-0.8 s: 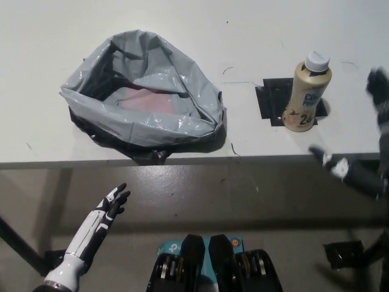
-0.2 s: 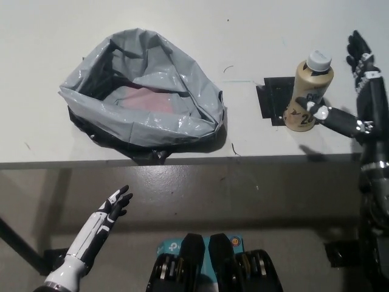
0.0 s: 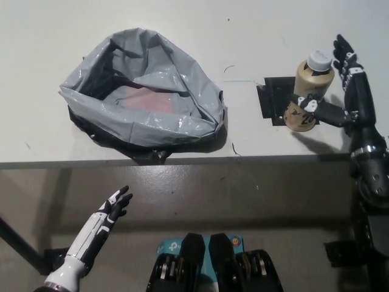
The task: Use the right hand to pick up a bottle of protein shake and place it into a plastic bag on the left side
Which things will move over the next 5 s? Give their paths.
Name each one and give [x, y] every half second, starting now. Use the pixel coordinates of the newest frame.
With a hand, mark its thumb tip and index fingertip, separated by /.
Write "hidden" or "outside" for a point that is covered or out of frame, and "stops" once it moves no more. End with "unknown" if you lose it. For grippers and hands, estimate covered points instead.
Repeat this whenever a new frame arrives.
tan protein shake bottle: [308, 94] [305, 85] [304, 72] [266, 36] [182, 15] [149, 56] [148, 89] [137, 98] stops
left hand: [131, 195]/[127, 187] [130, 195]/[126, 187] [128, 194]/[125, 185] [128, 192]/[124, 184] [131, 192]/[127, 184] [138, 191]/[134, 182] [143, 188]/[140, 179] [144, 186]/[142, 178] [143, 189]/[141, 181] [141, 193]/[139, 185] [141, 196]/[138, 187]
right hand: [291, 97]/[339, 36] [303, 67]/[327, 39] [315, 42]/[319, 32] [282, 19]/[281, 10] [179, 1]/[186, 0] [115, 33]/[127, 11] [124, 87]/[126, 32] [137, 93]/[127, 26] [156, 97]/[158, 19] [219, 179]/[243, 101] [267, 222]/[298, 152]

